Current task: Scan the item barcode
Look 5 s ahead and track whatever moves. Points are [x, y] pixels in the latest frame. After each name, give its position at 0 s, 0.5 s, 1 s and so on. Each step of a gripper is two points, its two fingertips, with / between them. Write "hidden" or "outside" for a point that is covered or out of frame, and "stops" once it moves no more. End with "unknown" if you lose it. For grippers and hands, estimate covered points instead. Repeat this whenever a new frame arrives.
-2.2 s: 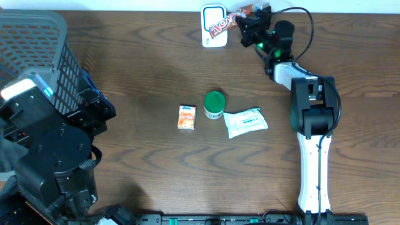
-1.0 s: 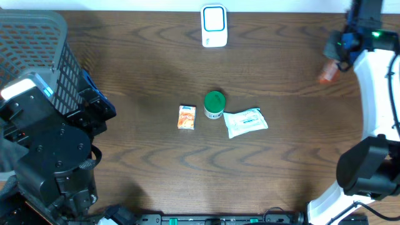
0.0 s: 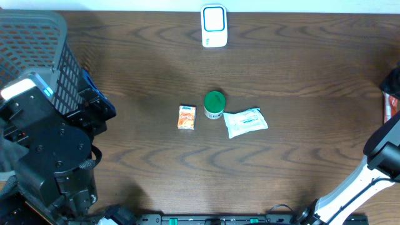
pale blue wipes packet: [245, 122] [245, 122] [245, 122] [245, 122] [245, 122] [245, 122] [244, 123] [239, 125] [236, 128] [245, 129] [245, 129]
robot's right gripper: [389, 89]/outside [367, 29]/[391, 47] [274, 82]/[293, 81] [249, 106]/[268, 102] [249, 121]/[269, 116] [249, 120]/[268, 113] [249, 123]/[265, 117] [243, 124]/[244, 123] [248, 129]/[248, 129] [263, 134]/[263, 134] [255, 116]/[284, 127]

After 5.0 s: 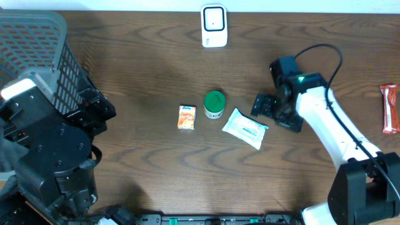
pale blue wipes packet: [245, 129] [245, 129] [242, 129] [239, 132] [238, 137] [238, 142] [244, 135] [251, 128] [247, 123] [241, 110] [243, 104]
robot's right gripper: [255, 116]/[284, 127] [241, 131]/[267, 135] [242, 139]/[264, 130] [245, 139]/[246, 139] [245, 139]/[245, 139] [239, 147]/[239, 147] [239, 138]/[239, 138] [253, 127]/[253, 127] [251, 124]/[251, 124] [250, 111]/[250, 111] [252, 107]/[252, 107]

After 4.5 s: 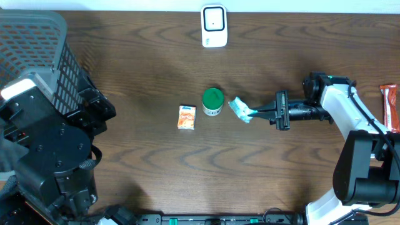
pale blue wipes packet: [241, 110] [243, 104] [246, 74] [243, 48] [240, 39] [238, 33] [221, 27] [211, 32] [221, 39] [286, 92] [319, 117]
robot's right gripper: [250, 111]/[250, 111] [252, 107]/[252, 107] [253, 88]/[253, 88] [250, 64]/[250, 64] [241, 58]/[241, 58] [247, 44]/[247, 44] [220, 38]/[220, 38] [214, 43]/[214, 43] [226, 51]/[226, 51] [306, 50]/[306, 50] [318, 79]/[345, 98]

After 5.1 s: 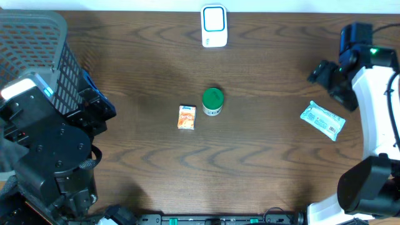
pale blue wipes packet: [323, 121] [323, 121] [323, 121] [323, 121] [325, 121] [329, 120] [330, 120] [329, 119] [350, 115] [369, 124] [376, 128]
robot's right gripper: [314, 86]/[340, 106] [304, 108]/[325, 129] [297, 108]/[325, 107] [304, 108]/[332, 100] [304, 118]/[328, 111] [321, 122]/[348, 117] [314, 124]/[339, 119] [323, 121]/[331, 120] [343, 117]/[353, 116] [369, 127]/[396, 131] [353, 84]/[381, 94]

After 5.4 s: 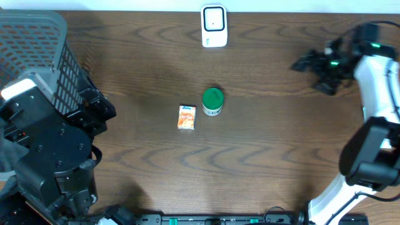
white jar with green lid: [212, 102] [212, 102] [212, 102] [212, 102] [212, 102] [212, 102] [213, 103] [217, 105] [228, 105] [228, 106] [220, 109]
robot's right gripper: [285, 68]/[305, 86] [221, 80]/[248, 93] [208, 83]/[236, 95] [199, 97]/[227, 105] [199, 99]/[226, 106] [200, 104]/[227, 110] [203, 104]/[223, 108] [208, 108]/[225, 113] [217, 104]/[233, 113] [217, 105]/[233, 115] [206, 110]/[223, 118]

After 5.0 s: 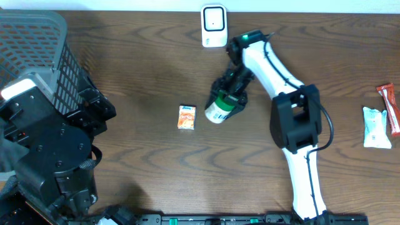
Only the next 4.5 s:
white jar with green lid: [220, 109] [208, 108] [221, 73] hidden [206, 11] [207, 12] [209, 12] [215, 17] [223, 22] hidden
robot's right gripper: [206, 110]/[223, 118] [195, 109]/[213, 113] [205, 74]/[227, 71] [195, 47]/[217, 43] [193, 32]/[214, 28] [209, 15]/[230, 12] [201, 15]/[219, 10] [202, 18]/[219, 14] [216, 31]/[233, 26] [278, 44]/[299, 50]

